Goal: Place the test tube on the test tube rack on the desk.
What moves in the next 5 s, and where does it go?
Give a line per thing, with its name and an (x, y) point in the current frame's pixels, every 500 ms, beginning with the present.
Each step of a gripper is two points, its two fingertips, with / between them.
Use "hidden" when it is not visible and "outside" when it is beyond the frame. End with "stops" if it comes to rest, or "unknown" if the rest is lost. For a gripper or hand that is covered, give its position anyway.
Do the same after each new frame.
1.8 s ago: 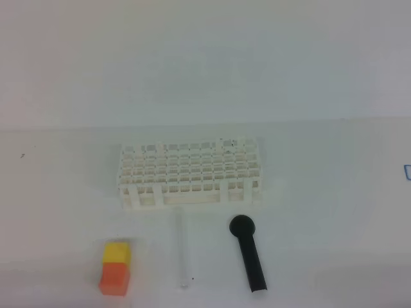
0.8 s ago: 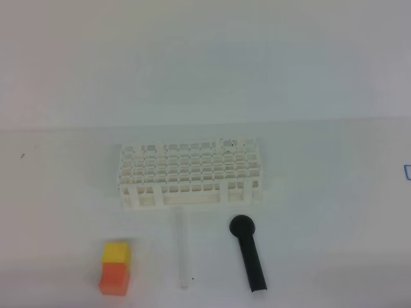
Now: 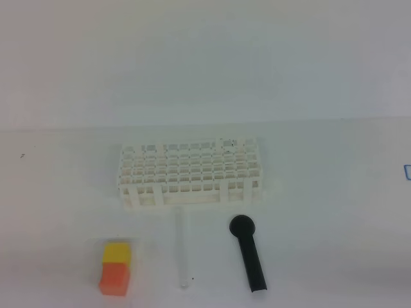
clear glass test tube: (181, 248) (181, 248) (181, 248) (181, 248) (181, 248) (181, 248) (181, 248) (181, 248) (180, 247) (171, 249) (151, 221)
left gripper: outside outside outside outside outside (110, 277)/(127, 281) (128, 275)/(152, 278) (158, 272)/(192, 274) (166, 275)/(195, 278) (162, 281)/(180, 283) (147, 255)/(161, 257)

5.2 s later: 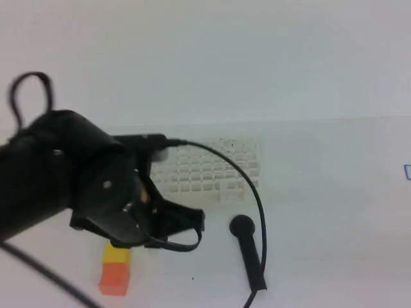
clear glass test tube: (141, 202) (134, 190) (126, 177) (122, 170) (123, 171) (124, 172) (124, 172) (123, 173) (142, 159) (176, 134) (181, 131)
left gripper: (139, 236)/(154, 239) (136, 229)/(152, 237) (132, 221)/(150, 235) (130, 217)/(149, 234) (130, 217)/(149, 234) (130, 218)/(149, 234) (130, 218)/(149, 236) (130, 219)/(150, 236) (108, 227)/(130, 244) (58, 247)/(79, 259) (5, 273)/(24, 276)
right gripper: outside outside outside outside (243, 172)/(254, 146) (110, 189)/(147, 141) (67, 140)/(113, 101) (76, 131)/(99, 111) (100, 115)/(118, 100) (139, 87)/(157, 74) (146, 84)/(164, 71)

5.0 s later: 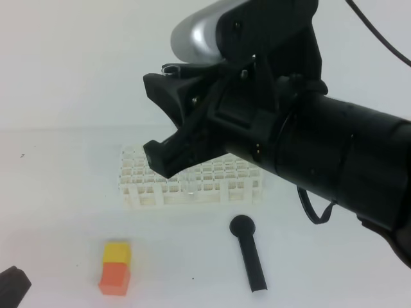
clear glass test tube: (181, 131) (183, 132) (151, 133) (124, 130) hidden hidden hidden hidden hidden (125, 174) hidden
right gripper: (146, 84)/(164, 71) (146, 85)/(164, 71) (119, 88)/(137, 77) (94, 83)/(109, 75) (89, 92)/(103, 85) (89, 105)/(102, 99) (94, 115)/(107, 108) (101, 131)/(114, 125) (104, 145)/(119, 138) (102, 155)/(131, 144) (90, 128)/(117, 117)

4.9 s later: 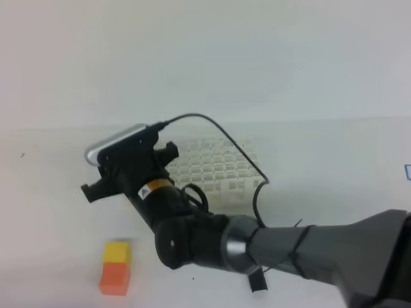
right gripper: (95, 148)/(123, 137) (80, 76)/(106, 64) (114, 123)/(139, 112) (110, 157)/(136, 146) (119, 153)/(145, 141) outside outside outside outside outside outside

